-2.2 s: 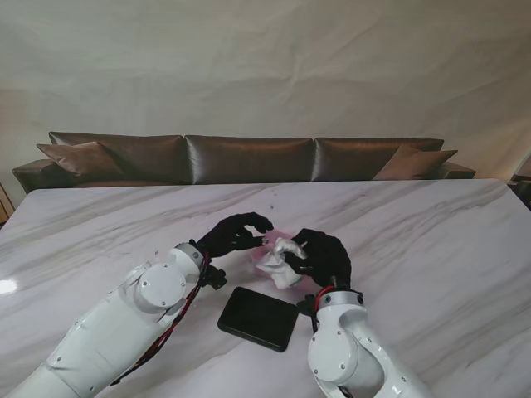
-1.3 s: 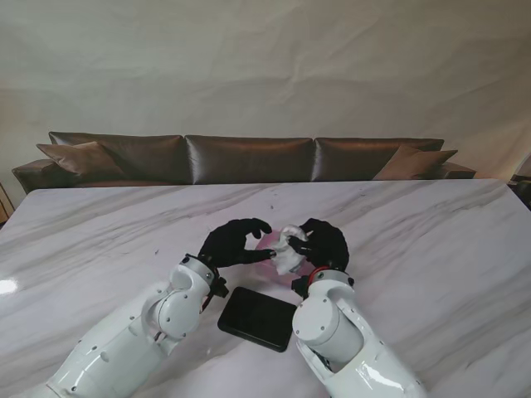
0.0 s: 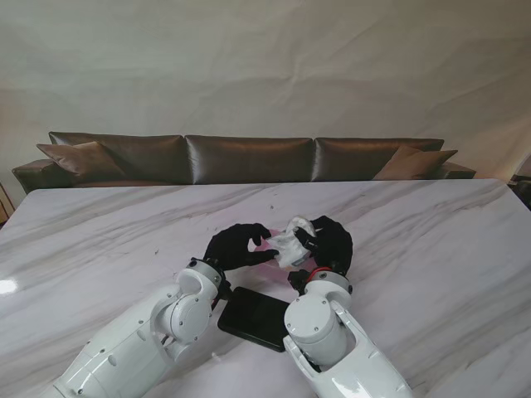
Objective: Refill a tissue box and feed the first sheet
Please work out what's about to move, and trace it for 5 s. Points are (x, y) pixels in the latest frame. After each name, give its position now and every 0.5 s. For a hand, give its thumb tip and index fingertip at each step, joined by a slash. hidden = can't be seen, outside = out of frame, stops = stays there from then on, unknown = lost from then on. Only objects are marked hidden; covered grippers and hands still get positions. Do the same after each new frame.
white tissue pack: (293, 243) (291, 245) (289, 244) (287, 244) (286, 245) (285, 245) (283, 242) (284, 242) (285, 246) (285, 251) (288, 255)
left robot hand: (277, 252)/(269, 237) (274, 253)/(264, 243) (277, 255)/(266, 247) (278, 255)/(268, 244) (278, 250)/(270, 231) (274, 242)/(270, 224) (269, 234)/(268, 216) (270, 233)/(270, 215) (273, 236)/(274, 219) (276, 238)/(277, 225) (278, 239)/(278, 229)
right robot hand: (295, 230)/(309, 222) (292, 232)/(306, 225) (291, 230)/(305, 223) (290, 230)/(303, 223) (288, 231)/(301, 225) (292, 237)/(305, 231) (308, 247)/(319, 244) (322, 256)/(330, 255) (325, 259)/(333, 258) stops

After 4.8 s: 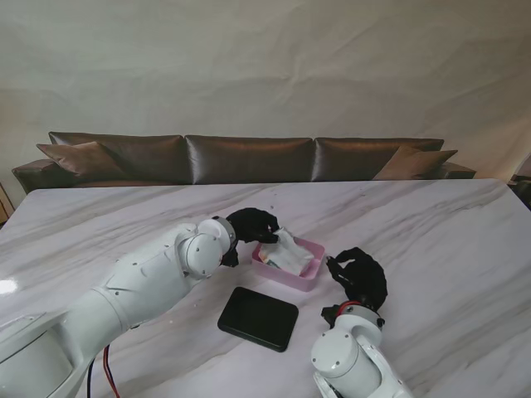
left robot hand: (277, 239)/(278, 228) (277, 239)/(277, 228) (270, 239)/(271, 222) (252, 260)/(253, 244) (246, 268)/(245, 251) (246, 269)/(244, 253) (246, 269)/(244, 255) (245, 270)/(242, 256) (244, 270)/(242, 256) (242, 271)/(240, 257) (240, 271)/(238, 258)
right robot hand: (328, 260)/(336, 260) (325, 262)/(332, 261) (317, 273)/(315, 263) (325, 280)/(311, 267) (324, 283)/(306, 273) (325, 280)/(309, 274) (324, 282)/(309, 277) (320, 286)/(309, 278) (320, 285)/(309, 278) (319, 290)/(308, 279) (317, 295)/(308, 279)

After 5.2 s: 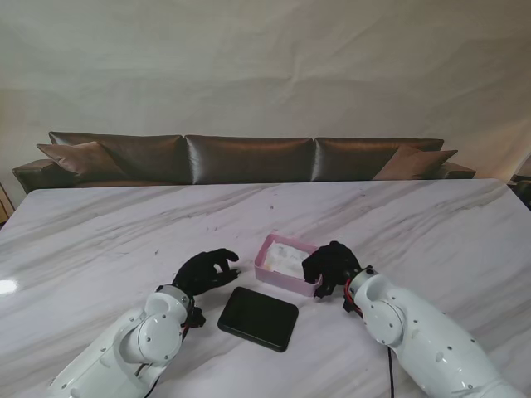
white tissue pack: (287, 263) (286, 263) (291, 257) (305, 242) (303, 233) stops
pink tissue box: (290, 265) (290, 266) (294, 262) (305, 249) (301, 239) (301, 237) (301, 236) (300, 234) (298, 235) stops
left robot hand: (240, 271)/(237, 259) (237, 272)/(235, 260) (235, 273)/(232, 261) (238, 270)/(237, 256) (261, 260)/(261, 241) (271, 260)/(270, 241) (280, 260)/(279, 241) (287, 259)/(285, 243) (287, 257)/(287, 244) (288, 258)/(288, 245) (287, 264)/(287, 250)
right robot hand: (317, 297)/(308, 279) (315, 299)/(306, 280) (315, 297)/(308, 276) (317, 288)/(319, 263) (314, 280)/(318, 254) (311, 279)/(317, 253) (308, 278)/(315, 252) (306, 277)/(313, 251) (303, 279)/(311, 252) (301, 284)/(310, 256) (305, 285)/(312, 256)

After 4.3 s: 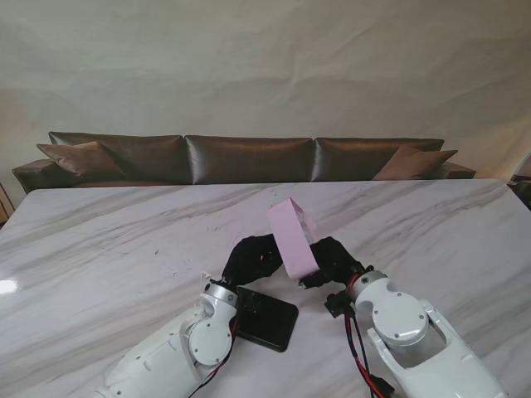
left robot hand: (288, 256)/(288, 244) (287, 262)/(288, 248) (287, 268)/(287, 253) (287, 267)/(288, 252) (287, 262)/(287, 252) (285, 265)/(285, 255) (281, 268)/(280, 256) (284, 272)/(282, 261) (284, 267)/(283, 254) (284, 261)/(284, 249) (285, 259)/(284, 250)
right robot hand: (300, 284)/(309, 255) (304, 284)/(311, 256) (307, 285)/(314, 257) (305, 287)/(312, 258) (304, 289)/(310, 260) (305, 290)/(310, 262) (308, 288)/(313, 261) (309, 280)/(315, 252) (311, 281)/(316, 254) (312, 284)/(316, 256) (308, 288)/(312, 260)

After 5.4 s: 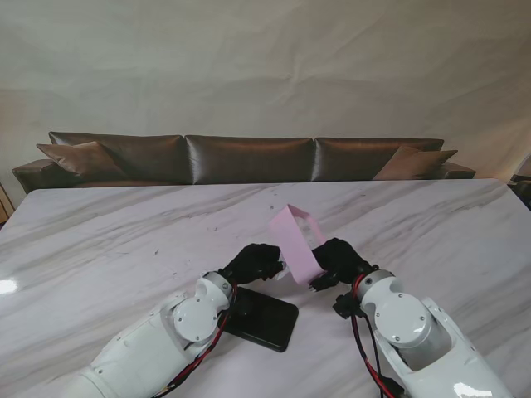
white tissue pack: (300, 245) (306, 239) (304, 245) (298, 244) (289, 250) (287, 250) (288, 250) (285, 251) (283, 252) (279, 253) (276, 252)
pink tissue box: (300, 244) (306, 239) (303, 250) (298, 250) (294, 256) (292, 255) (292, 255) (290, 256) (287, 257) (283, 257) (280, 256)
left robot hand: (283, 265)/(280, 256) (277, 269)/(275, 258) (263, 251)/(259, 232) (255, 245)/(249, 228) (254, 244)/(247, 228) (255, 234)/(250, 224) (261, 223)/(257, 219) (264, 227)/(259, 231) (266, 233)/(260, 245) (266, 239)/(259, 255) (263, 242)/(258, 254)
right robot hand: (310, 287)/(314, 260) (317, 282)/(321, 256) (322, 287)/(318, 265) (320, 282)/(310, 265) (322, 281)/(302, 268) (321, 288)/(300, 269) (318, 274)/(319, 253) (314, 268)/(320, 252) (309, 264)/(319, 254) (305, 260)/(318, 254) (301, 258)/(314, 254)

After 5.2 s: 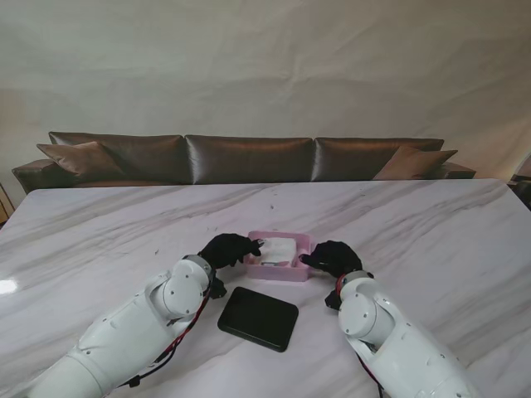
left robot hand: (262, 242)/(258, 254) (260, 244)/(257, 255) (249, 240)/(245, 254) (239, 248)/(233, 270) (234, 268)/(227, 296) (222, 263)/(222, 294) (221, 255)/(221, 287) (226, 258)/(227, 288) (232, 260)/(233, 290) (237, 263)/(238, 292) (240, 265)/(241, 294)
right robot hand: (300, 258)/(313, 254) (300, 260)/(310, 254) (306, 265)/(320, 261) (304, 278)/(323, 279) (290, 294)/(312, 302) (286, 299)/(308, 308) (285, 297)/(304, 308) (283, 295)/(302, 309) (281, 292)/(299, 309) (283, 292)/(300, 310) (288, 294)/(305, 310)

